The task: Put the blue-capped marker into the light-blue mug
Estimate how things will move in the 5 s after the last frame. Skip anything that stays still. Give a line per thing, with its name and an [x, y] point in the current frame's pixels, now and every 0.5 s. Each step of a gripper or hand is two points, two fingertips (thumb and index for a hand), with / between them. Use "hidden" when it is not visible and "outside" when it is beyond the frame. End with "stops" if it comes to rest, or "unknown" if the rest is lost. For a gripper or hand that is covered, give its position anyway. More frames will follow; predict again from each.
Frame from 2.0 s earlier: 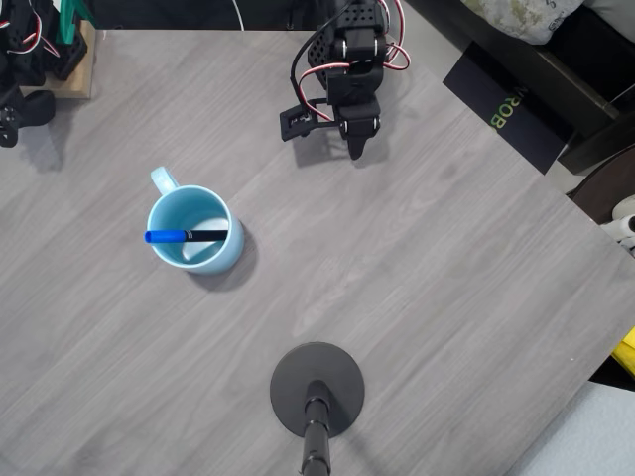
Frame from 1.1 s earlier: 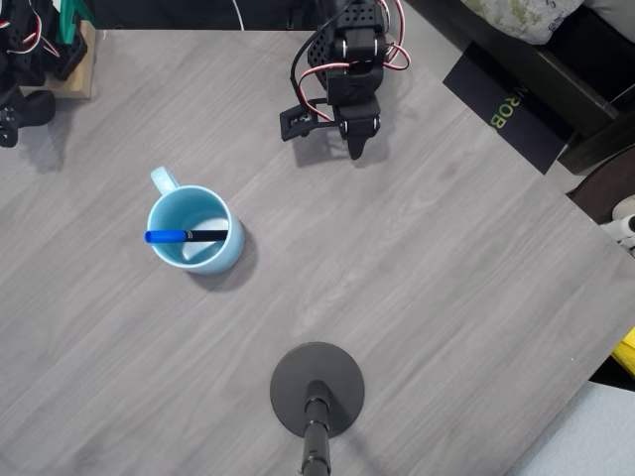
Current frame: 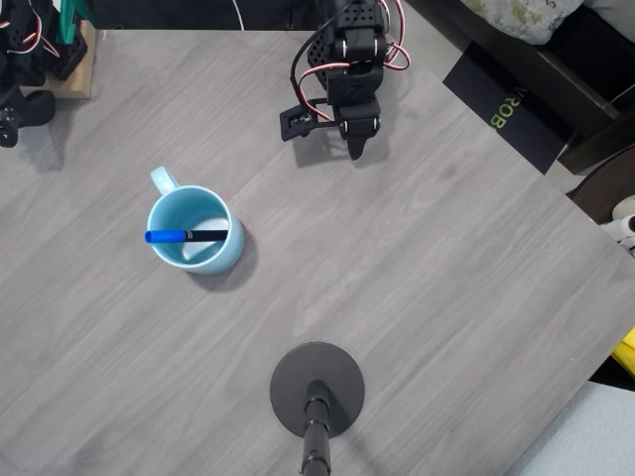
blue-capped marker: [188, 236] [188, 236] [195, 236] [301, 187] [332, 218] [352, 239] stops
human hand: outside [150, 84]/[127, 109] [186, 230]/[171, 243] [325, 185]/[319, 212] [347, 218]/[346, 250] [356, 236]/[359, 283] [271, 204]/[255, 249] [169, 166]/[129, 200] [66, 129]/[3, 151] [27, 113]/[10, 137] [11, 126]/[0, 132]
gripper: [352, 159]/[352, 159] [352, 159]/[352, 159] [352, 159]/[352, 159] [352, 159]/[352, 159] [352, 159]/[352, 159] [352, 159]/[352, 159] [352, 159]/[352, 159] [352, 159]/[352, 159] [364, 158]/[365, 158] [342, 160]/[342, 160] [328, 165]/[331, 167]

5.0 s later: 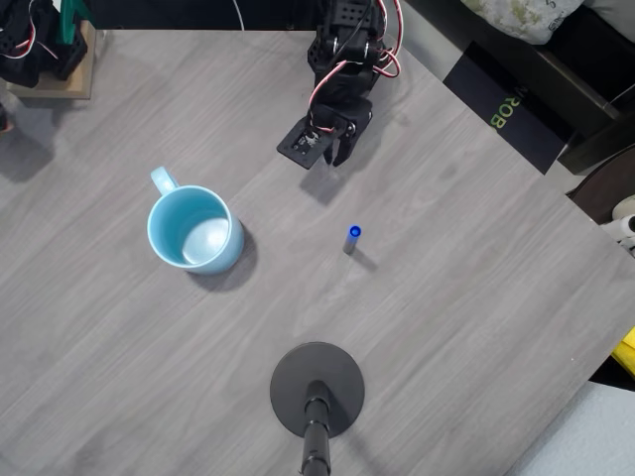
blue-capped marker: [352, 239] [352, 239] [352, 239] [352, 239] [352, 239] [352, 239] [346, 237] [334, 238] [272, 218] [186, 178] [184, 200]
gripper: [328, 165]/[331, 167] [297, 177]/[309, 182] [299, 152]/[336, 160] [300, 211]/[343, 218] [337, 232]/[377, 235] [337, 240]/[375, 243] [341, 249]/[349, 249] [331, 252]/[337, 253] [259, 231]/[265, 233] [162, 181]/[167, 185] [192, 196]/[203, 208]

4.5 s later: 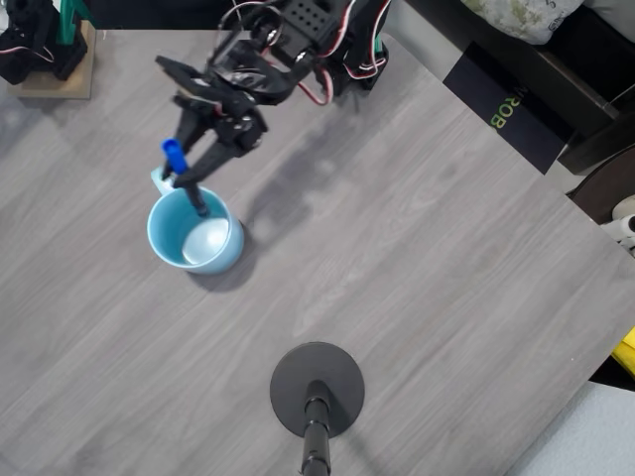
blue-capped marker: [186, 178] [184, 200] [182, 222] [181, 239] [183, 235] [186, 230] stops
human hand: outside outside outside outside outside [52, 116]/[44, 143] [47, 110]/[43, 140] [40, 100]/[42, 134] [34, 92]/[42, 130] outside outside
gripper: [162, 181]/[167, 185] [192, 196]/[203, 208] [287, 203]/[287, 203] [331, 201]/[331, 202] [352, 185]/[352, 185] [356, 173]/[356, 173] [356, 169]/[356, 169] [351, 159]/[351, 159] stops

